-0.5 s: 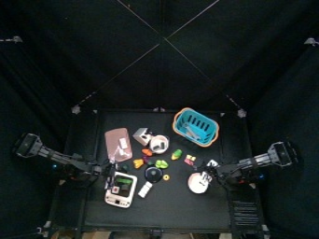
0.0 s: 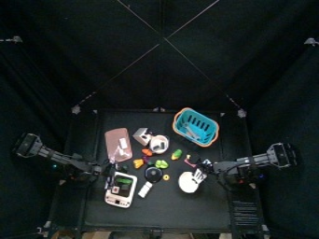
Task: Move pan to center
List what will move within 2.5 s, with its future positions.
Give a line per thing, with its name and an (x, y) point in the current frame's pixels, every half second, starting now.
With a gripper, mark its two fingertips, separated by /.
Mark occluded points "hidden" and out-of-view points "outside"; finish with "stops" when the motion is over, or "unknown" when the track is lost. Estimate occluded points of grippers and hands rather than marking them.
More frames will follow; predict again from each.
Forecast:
white pan: (189, 182) (182, 183) (176, 184) (177, 184) stops
robot's right gripper: (193, 175)/(193, 173) (186, 176)/(187, 175) (180, 177)/(181, 176) (180, 178)/(181, 177) (180, 177)/(181, 176) (179, 179)/(183, 174)

